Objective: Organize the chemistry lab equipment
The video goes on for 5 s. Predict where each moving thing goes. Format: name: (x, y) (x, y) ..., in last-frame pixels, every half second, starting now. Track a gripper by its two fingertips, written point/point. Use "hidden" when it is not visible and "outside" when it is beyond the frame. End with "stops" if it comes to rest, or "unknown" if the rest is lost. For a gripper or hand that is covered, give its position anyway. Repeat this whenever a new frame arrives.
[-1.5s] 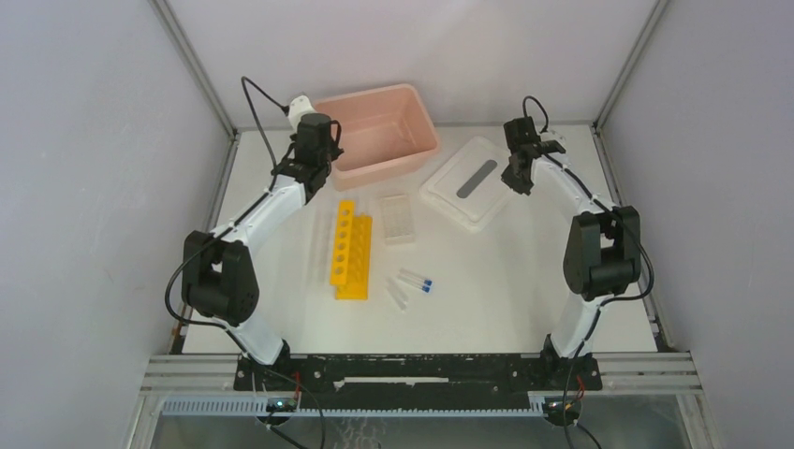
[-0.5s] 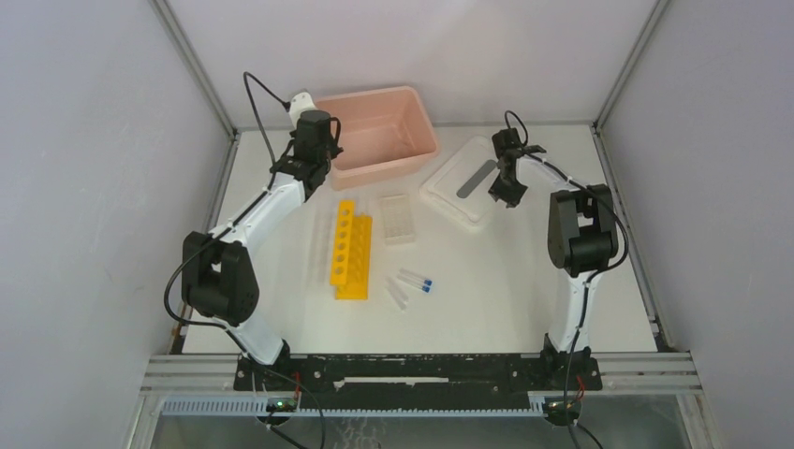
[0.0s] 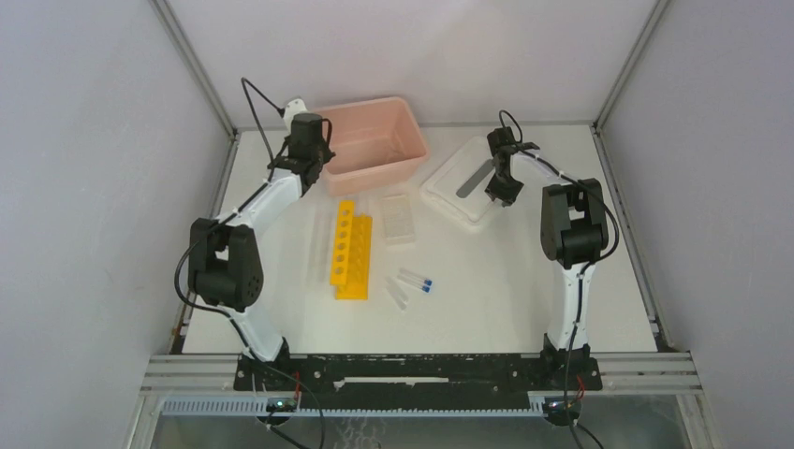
white lid with grey handle: (470, 184) (470, 184) (470, 184) (470, 184) (466, 188) (464, 194) stops
robot's left gripper: (318, 148)/(320, 147) (321, 152)/(322, 151) (323, 161)/(324, 160) (318, 169)/(329, 162) (310, 154)/(325, 146) (360, 143)/(377, 140) (397, 165)/(414, 165) (407, 176)/(424, 178) (413, 183)/(431, 185) (418, 189)/(434, 190) (423, 197)/(435, 198)
robot's right gripper: (496, 200)/(504, 205) (496, 201)/(504, 205) (496, 202)/(503, 206) (496, 203)/(502, 206) (499, 205)/(499, 205) (498, 211)/(498, 211) (503, 220)/(503, 220) (506, 218)/(506, 218) (509, 213)/(509, 213) (503, 197)/(507, 199) (500, 209)/(508, 212)

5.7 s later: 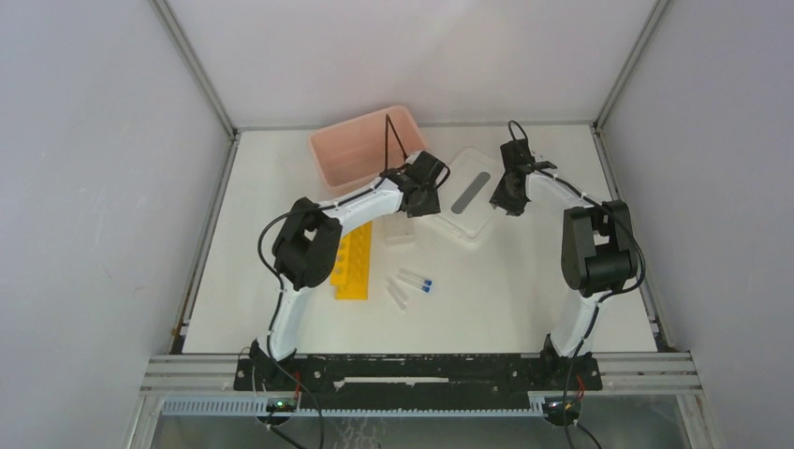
white lid with grey handle: (464, 196) (464, 196) (464, 196) (464, 196) (464, 196) (464, 196) (465, 198) (467, 207) (467, 212) (463, 211) (458, 210)
robot's left gripper: (424, 212)/(435, 210) (420, 215)/(432, 210) (420, 215)/(433, 207) (416, 219)/(427, 212) (411, 209)/(423, 203) (411, 208)/(423, 203) (414, 203)/(426, 198) (414, 194)/(427, 190) (413, 194)/(427, 191) (414, 205)/(428, 203) (413, 195)/(428, 192)
robot's right gripper: (497, 207)/(507, 212) (496, 206)/(506, 211) (498, 208)/(509, 213) (499, 201)/(510, 207) (501, 202)/(511, 208) (501, 207)/(512, 212) (503, 207)/(505, 208) (510, 214)/(510, 214) (512, 223)/(512, 223) (510, 218)/(510, 218) (505, 215)/(507, 216)

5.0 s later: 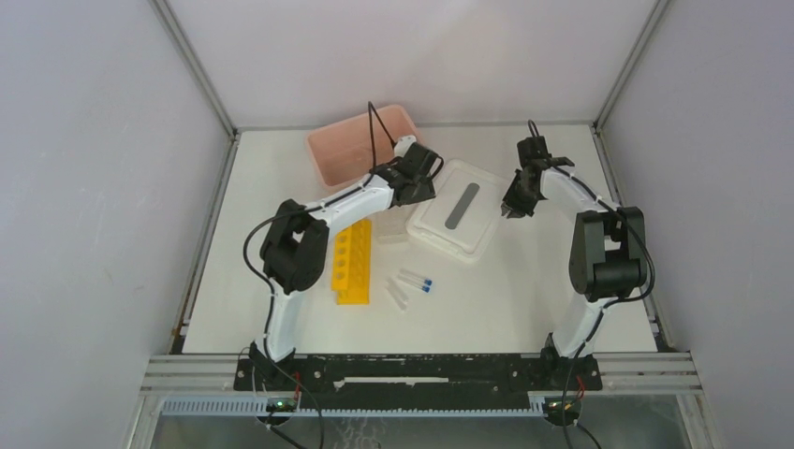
white lid with grey handle: (458, 210) (458, 210) (458, 211) (459, 214) (460, 218) (452, 212) (441, 208) (438, 207) (438, 206) (435, 220) (435, 226)
robot's left gripper: (413, 195)/(428, 192) (403, 192)/(434, 186) (395, 165)/(428, 159) (386, 157)/(419, 150) (390, 157)/(423, 152) (396, 175)/(427, 171) (394, 183)/(425, 179) (392, 189)/(423, 185) (391, 190)/(422, 186) (391, 192)/(421, 189) (388, 204)/(419, 201)
robot's right gripper: (505, 215)/(507, 216) (498, 211)/(504, 214) (498, 215)/(505, 218) (501, 217)/(501, 217) (504, 225)/(504, 225) (494, 221)/(494, 221) (480, 221)/(480, 221) (478, 220)/(478, 220) (479, 217)/(479, 217) (479, 212)/(479, 212) (474, 213)/(476, 215)

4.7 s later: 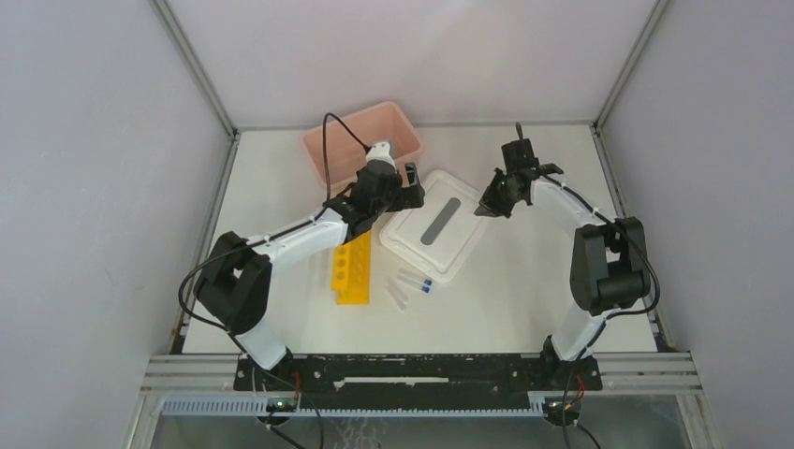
robot's left gripper: (390, 193)/(421, 190) (387, 211)/(418, 207) (406, 239)/(434, 226) (393, 265)/(411, 240) (392, 266)/(408, 241) (394, 259)/(411, 235) (405, 259)/(424, 237) (400, 263)/(421, 241) (409, 258)/(428, 236) (424, 250)/(426, 247) (427, 248)/(429, 245)
robot's right gripper: (476, 213)/(476, 213) (474, 211)/(479, 213) (482, 209)/(488, 211) (483, 208)/(489, 210) (481, 208)/(487, 211) (480, 204)/(486, 206) (480, 203)/(485, 205) (479, 207)/(484, 209) (480, 209)/(485, 210) (482, 210)/(487, 212) (487, 203)/(492, 205)

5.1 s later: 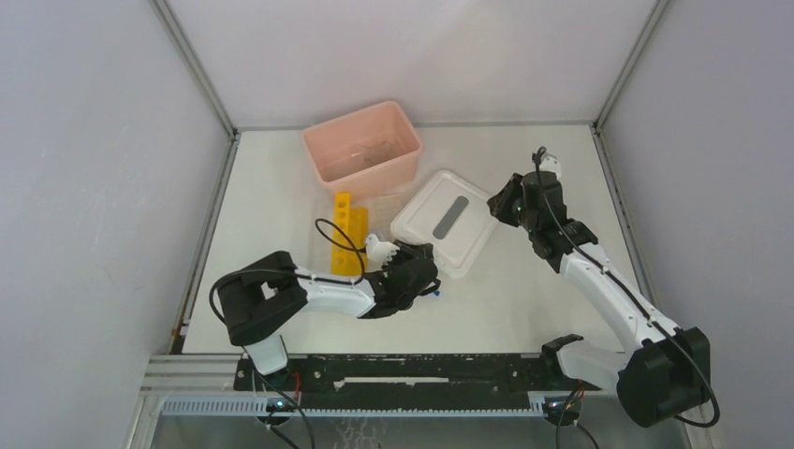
white lid with grey handle: (445, 222) (445, 217) (442, 206) (431, 193) (420, 177) (417, 157) (416, 149) (412, 146) stops
robot's left gripper: (426, 248)/(428, 245) (425, 238)/(427, 236) (426, 225)/(428, 224) (420, 208)/(422, 207) (410, 171)/(411, 171) (410, 138)/(410, 138) (405, 126)/(406, 126) (396, 120)/(397, 120) (379, 118)/(379, 117) (372, 124)/(372, 123) (371, 128)/(371, 127)
robot's right gripper: (490, 202)/(494, 203) (501, 196)/(506, 198) (506, 194)/(511, 196) (508, 192)/(512, 194) (503, 189)/(507, 191) (488, 188)/(495, 191) (446, 201)/(465, 200) (437, 204)/(454, 201) (456, 204)/(467, 214) (445, 193)/(445, 211) (444, 179)/(438, 198)

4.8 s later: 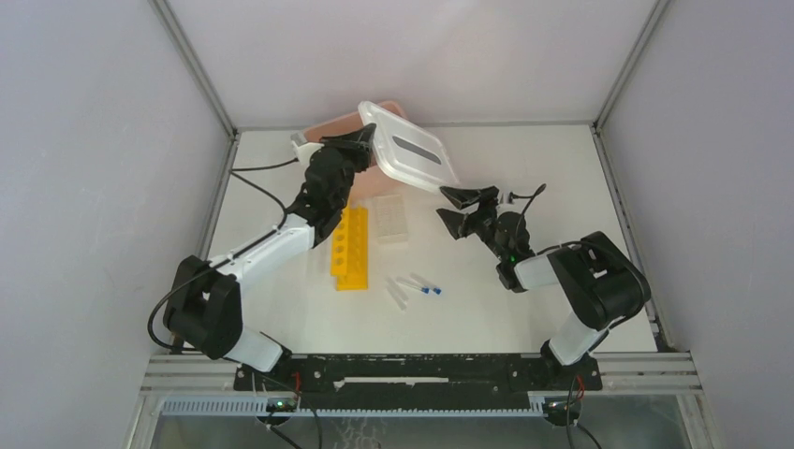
white lid with grey handle: (408, 148) (405, 148) (397, 141) (389, 134) (378, 132) (369, 130) (364, 130) (362, 132) (359, 136) stops
robot's left gripper: (371, 125)/(371, 125) (367, 129)/(367, 129) (354, 138)/(354, 137) (343, 138)/(343, 138) (334, 152)/(333, 148) (318, 165)/(318, 152) (305, 170)/(309, 156) stops
robot's right gripper: (443, 187)/(439, 207) (443, 171)/(437, 189) (431, 161)/(429, 167) (423, 143)/(422, 146) (408, 136)/(408, 138) (393, 135)/(393, 137) (386, 137)/(386, 139) (382, 140)/(383, 142) (379, 148)/(382, 153) (376, 148)/(381, 155) (375, 168)/(383, 175)

